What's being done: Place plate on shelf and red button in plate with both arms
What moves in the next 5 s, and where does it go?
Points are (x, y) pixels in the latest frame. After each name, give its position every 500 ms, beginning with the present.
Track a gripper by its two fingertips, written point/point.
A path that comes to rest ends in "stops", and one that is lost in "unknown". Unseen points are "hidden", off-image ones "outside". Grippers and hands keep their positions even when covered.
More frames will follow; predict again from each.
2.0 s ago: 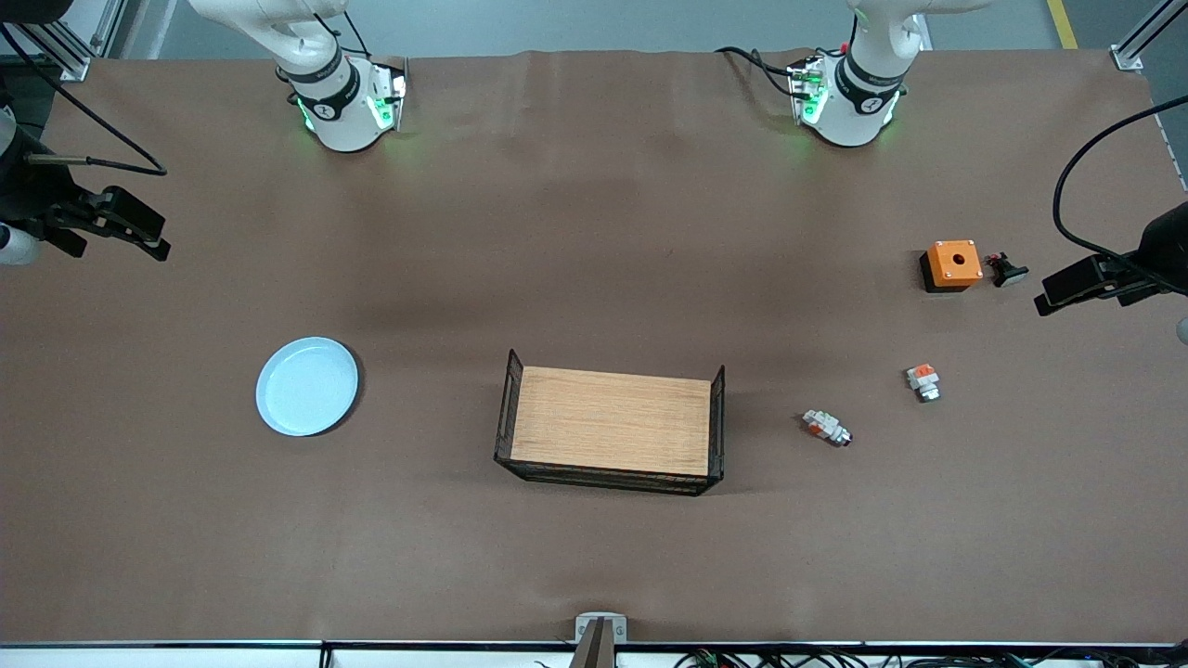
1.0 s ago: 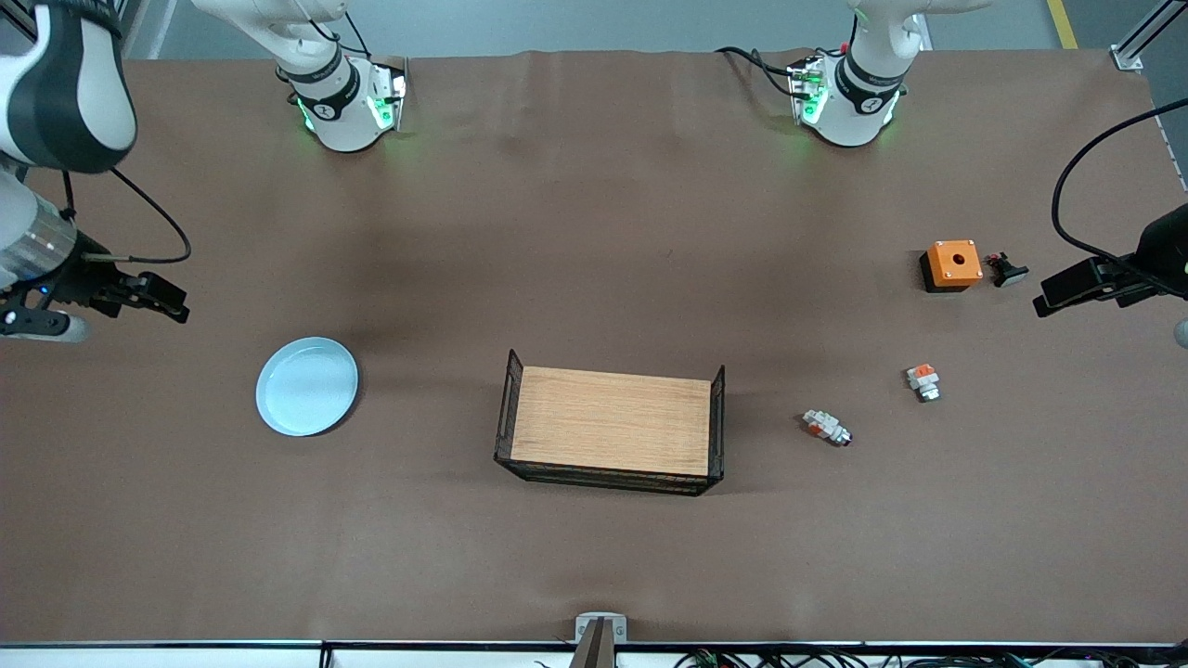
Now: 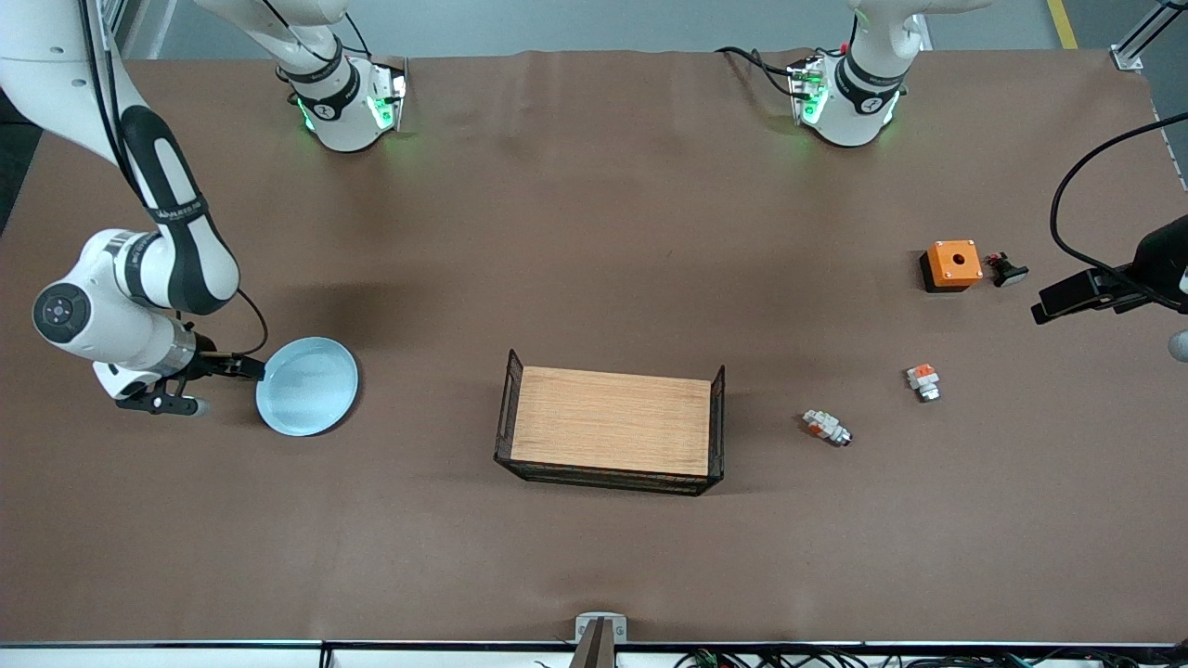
light blue plate: (306, 386) (306, 386) (307, 387) (308, 388) (317, 356) (327, 320) (377, 253) (451, 236) (498, 287) (562, 313) (595, 348)
robot's left gripper: (1038, 317)/(1110, 307) (1013, 332)/(1077, 316) (966, 396)/(1016, 367) (927, 449)/(964, 410) (870, 461)/(905, 423) (835, 459)/(869, 424) (813, 450)/(846, 417) (804, 443)/(836, 411) (806, 437)/(829, 414) (811, 432)/(823, 420) (816, 431)/(828, 419)
robot's right gripper: (209, 370)/(257, 375) (233, 374)/(268, 378) (249, 379)/(264, 380) (261, 383)/(265, 383) (270, 381)/(272, 381) (266, 331)/(268, 331) (309, 225)/(311, 225) (404, 183)/(405, 185) (478, 227)/(479, 228) (564, 244)/(565, 246) (599, 284)/(599, 285)

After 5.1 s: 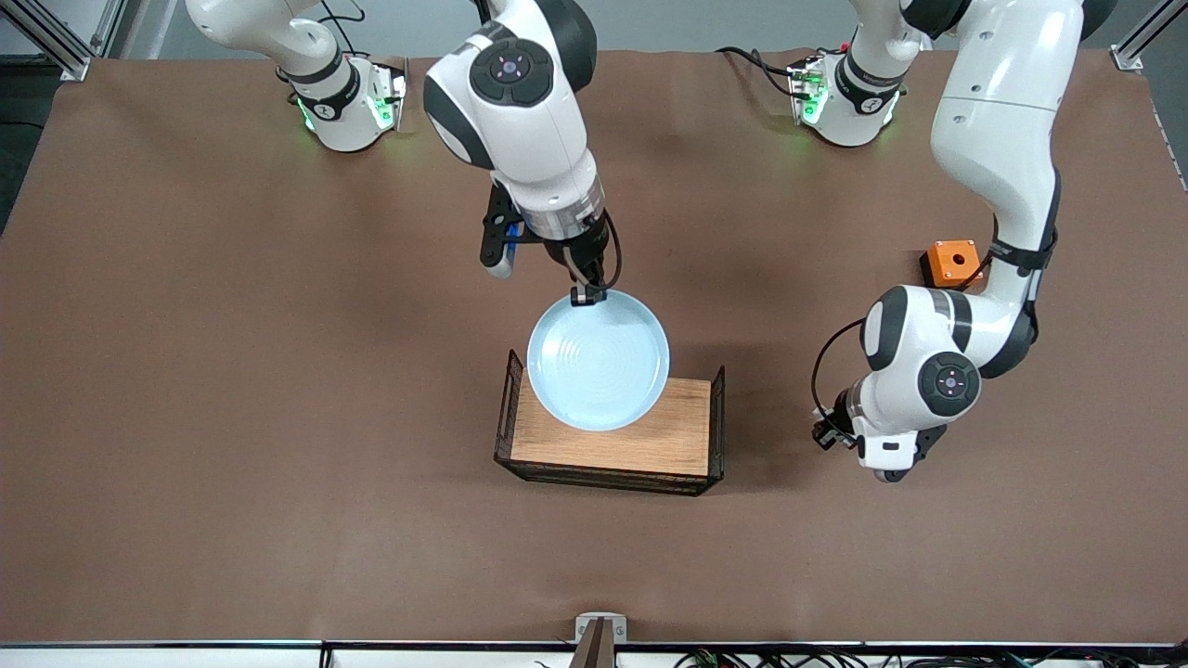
light blue plate: (598, 360) (600, 385) (596, 405) stops
red push button with white body: (835, 429) (867, 423) (895, 413) (917, 399) (918, 386) (877, 379) (826, 382) (750, 388) (674, 408) (629, 417) (610, 417)
robot's left gripper: (820, 428)/(832, 415) (848, 425)/(860, 410) (876, 417)/(890, 401) (898, 406)/(912, 389) (893, 385)/(908, 368) (852, 379)/(868, 363) (798, 384)/(813, 368) (725, 396)/(738, 378) (652, 418)/(662, 401) (597, 424)/(607, 408) (586, 426)/(596, 411)
robot's right gripper: (600, 296)/(600, 298) (606, 324)/(606, 325) (600, 345)/(599, 346) (601, 349)/(601, 355) (599, 347)/(596, 371) (595, 336)/(587, 389) (575, 291)/(570, 349) (418, 208)/(452, 265) (208, 206)/(266, 245) (120, 239)/(183, 261) (63, 260)/(132, 274)

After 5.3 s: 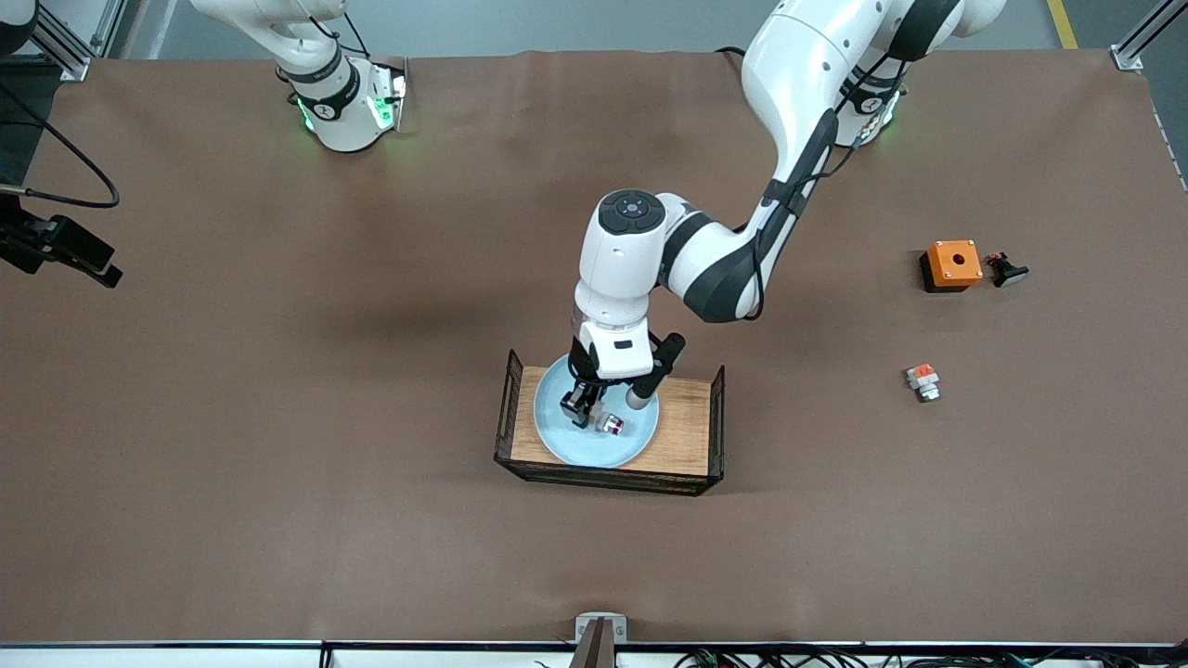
robot's left gripper: (578, 424)/(588, 410) (578, 425)/(590, 410) (574, 429)/(593, 405) (582, 431)/(611, 391) (601, 398)/(634, 353) (699, 374)/(743, 328) (882, 353)/(937, 310) (996, 325)/(1064, 295) (1050, 282)/(1124, 266) (1046, 234)/(1125, 223) (1041, 276)/(1118, 265)
robot's right gripper: (42, 268)/(115, 281) (44, 269)/(118, 281) (45, 269)/(119, 281) (45, 269)/(119, 281) (47, 269)/(121, 281) (50, 269)/(124, 281) (56, 270)/(130, 281) (71, 258)/(145, 267) (57, 267)/(138, 269) (16, 273)/(104, 276) (52, 277)/(134, 280)

